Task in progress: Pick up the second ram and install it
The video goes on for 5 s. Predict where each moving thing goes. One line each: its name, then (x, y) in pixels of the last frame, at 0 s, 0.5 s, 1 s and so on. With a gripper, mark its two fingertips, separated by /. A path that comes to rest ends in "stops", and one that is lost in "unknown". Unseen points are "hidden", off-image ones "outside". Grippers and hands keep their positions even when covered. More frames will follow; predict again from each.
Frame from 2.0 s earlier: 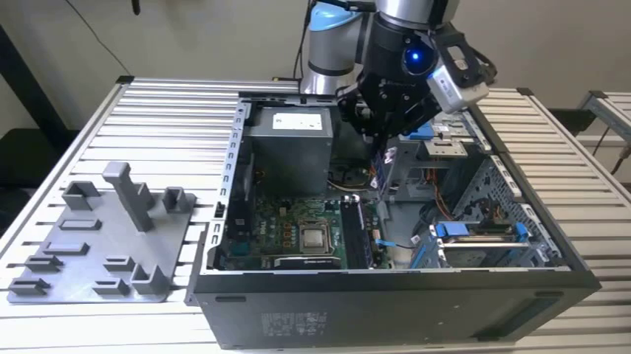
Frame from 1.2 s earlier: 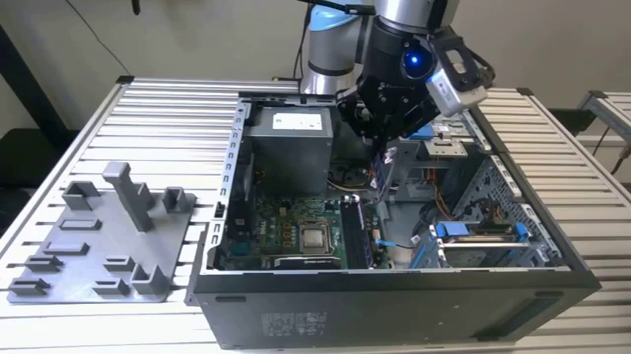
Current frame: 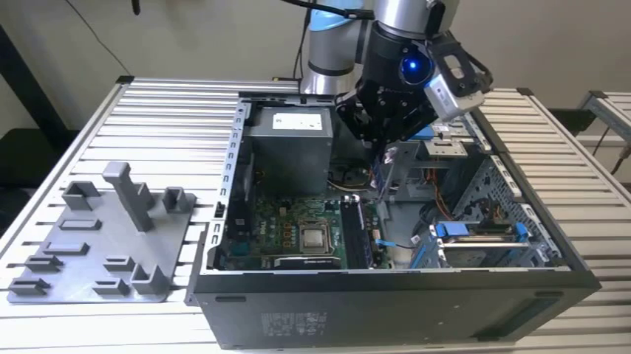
RAM stick: (377, 182) (376, 183) (376, 184) (375, 185) (375, 186) (375, 188) (374, 190) (373, 193) (371, 197) (367, 201) (363, 205)
gripper: (375, 158)/(372, 158) (375, 159)/(372, 159) (374, 160)/(372, 160) (374, 161)/(371, 161) (374, 162)/(371, 162) (373, 164)/(371, 164) (372, 167)/(369, 167) (371, 170)/(368, 170) (370, 174)/(367, 174) (369, 179)/(366, 179) (362, 183)/(359, 183)

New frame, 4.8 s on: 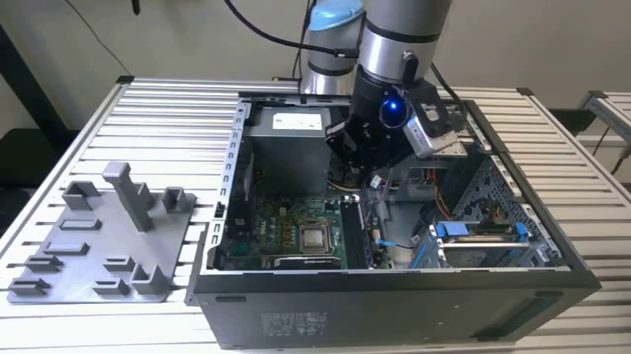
RAM stick: (365, 204) (362, 206) (360, 209) (358, 211) (357, 214) (355, 216) (354, 218) (353, 222) (353, 225) stops
gripper: (365, 181)/(362, 181) (362, 185)/(359, 185) (363, 187)/(360, 187) (361, 191)/(358, 191) (358, 194)/(356, 194) (355, 196)/(353, 196) (354, 199)/(351, 199) (353, 203)/(350, 203) (352, 208)/(350, 208) (351, 212)/(348, 212) (351, 214)/(348, 214)

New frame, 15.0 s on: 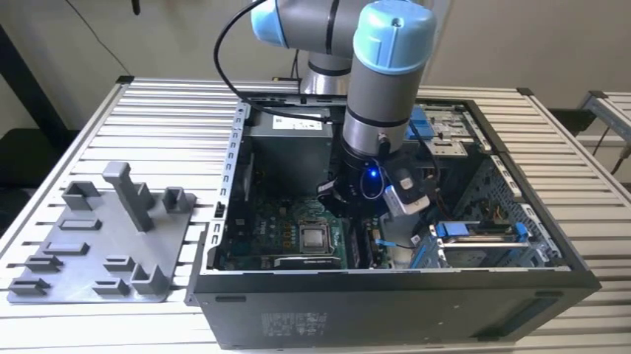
gripper: (356, 228)/(353, 228) (358, 228)/(351, 228) (359, 225)/(351, 225) (361, 216)/(353, 217) (362, 212)/(354, 212) stops

